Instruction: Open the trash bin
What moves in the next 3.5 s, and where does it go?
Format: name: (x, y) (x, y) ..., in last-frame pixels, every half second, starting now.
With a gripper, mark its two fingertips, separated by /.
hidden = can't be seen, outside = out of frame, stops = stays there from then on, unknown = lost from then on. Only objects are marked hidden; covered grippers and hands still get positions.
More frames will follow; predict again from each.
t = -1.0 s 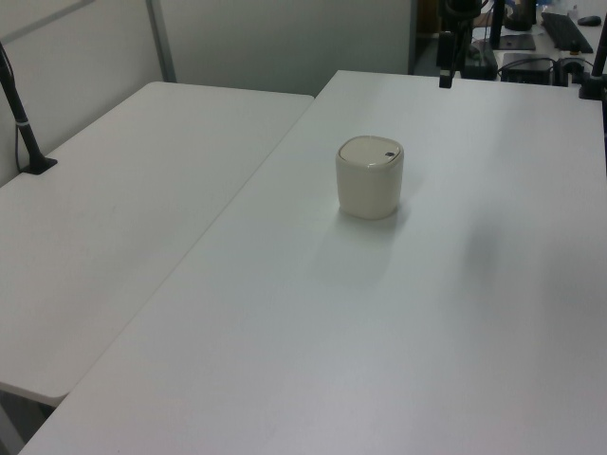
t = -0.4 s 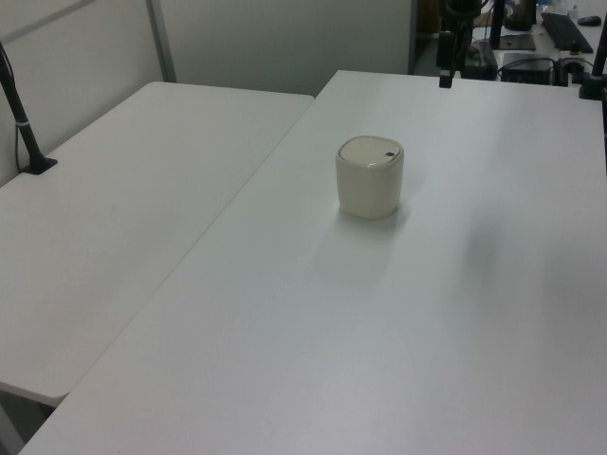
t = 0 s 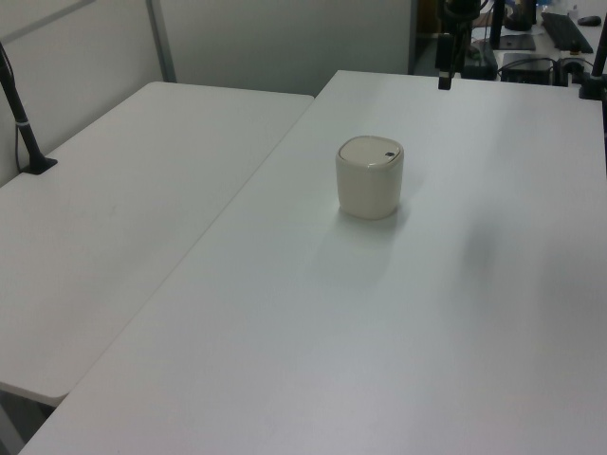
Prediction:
gripper: (456, 73)/(443, 89) (454, 78)/(444, 91) (432, 90)/(432, 90) (402, 119)/(401, 120) (390, 146)/(390, 147) (387, 150)/(387, 150) (407, 115)/(404, 121) (451, 69)/(440, 85)

